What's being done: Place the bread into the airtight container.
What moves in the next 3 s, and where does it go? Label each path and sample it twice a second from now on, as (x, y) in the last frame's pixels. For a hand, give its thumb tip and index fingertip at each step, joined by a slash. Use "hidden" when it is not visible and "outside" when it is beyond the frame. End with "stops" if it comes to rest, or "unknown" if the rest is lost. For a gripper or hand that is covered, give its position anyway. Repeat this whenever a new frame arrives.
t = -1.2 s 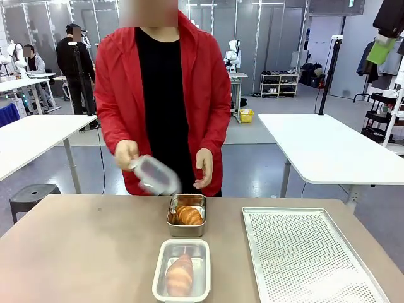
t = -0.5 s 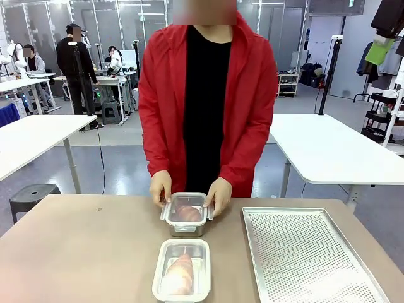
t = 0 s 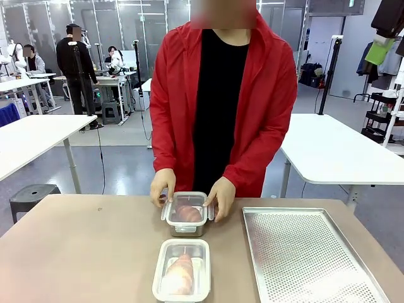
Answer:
hand on the left: (170, 201)/(161, 206) (177, 207)/(172, 217) (183, 214)/(184, 229) (180, 210)/(182, 224) (167, 200)/(166, 211) (141, 196)/(136, 204) (141, 197)/(135, 205)
hand on the right: (205, 205)/(216, 220) (198, 201)/(204, 212) (191, 196)/(191, 204) (194, 187)/(194, 195) (207, 176)/(209, 185) (229, 173)/(228, 180) (218, 194)/(223, 200)

